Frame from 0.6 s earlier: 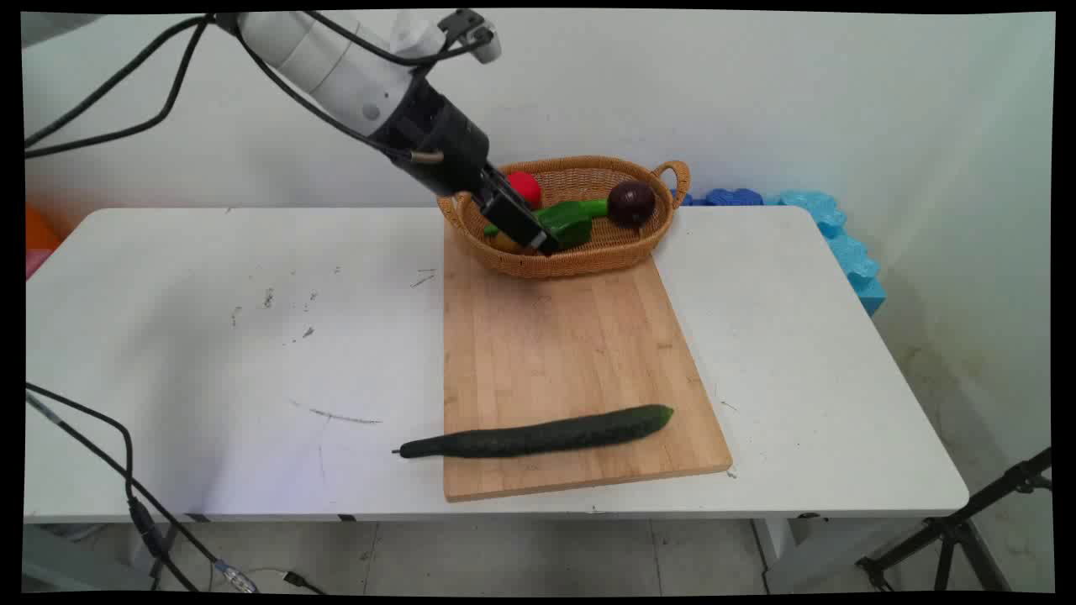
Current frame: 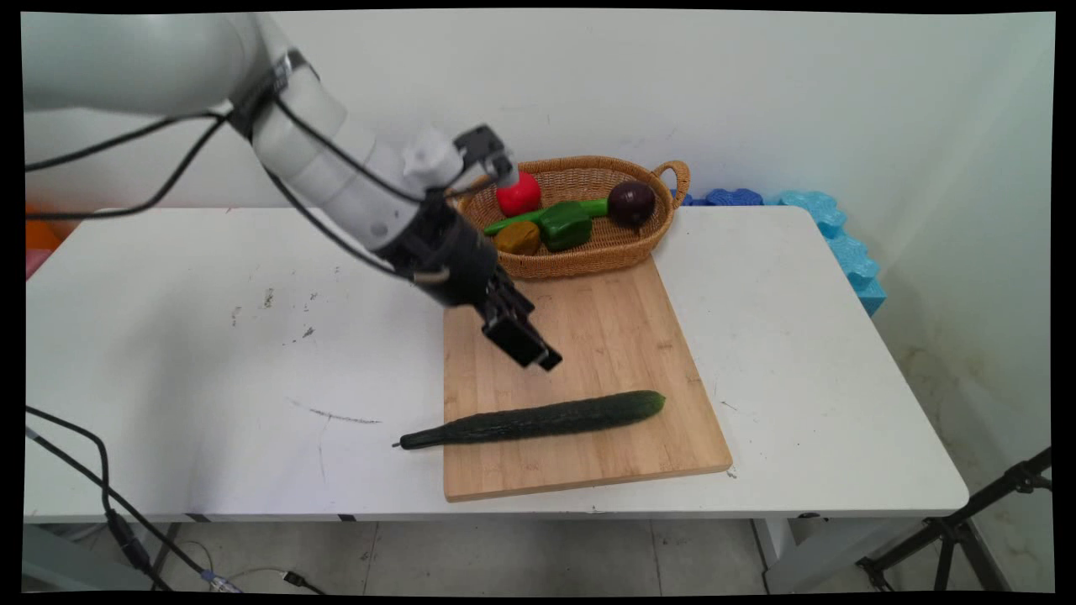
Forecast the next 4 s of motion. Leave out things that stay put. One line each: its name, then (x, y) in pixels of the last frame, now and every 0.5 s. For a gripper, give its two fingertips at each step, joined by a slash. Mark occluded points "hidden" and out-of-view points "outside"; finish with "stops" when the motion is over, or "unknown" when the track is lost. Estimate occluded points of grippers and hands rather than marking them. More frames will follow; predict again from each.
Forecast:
long dark green cucumber: (535, 422) (535, 424) (535, 425) (534, 424) (533, 399) (531, 317) (531, 229) (531, 211) (540, 221)
black robot gripper: (551, 365)/(530, 311) (548, 395)/(533, 342) (545, 426)/(537, 372) (542, 446)/(540, 397) (536, 414)/(540, 386) (536, 326)/(538, 303) (538, 230)/(535, 210) (549, 210)/(544, 193) (563, 217)/(558, 199)

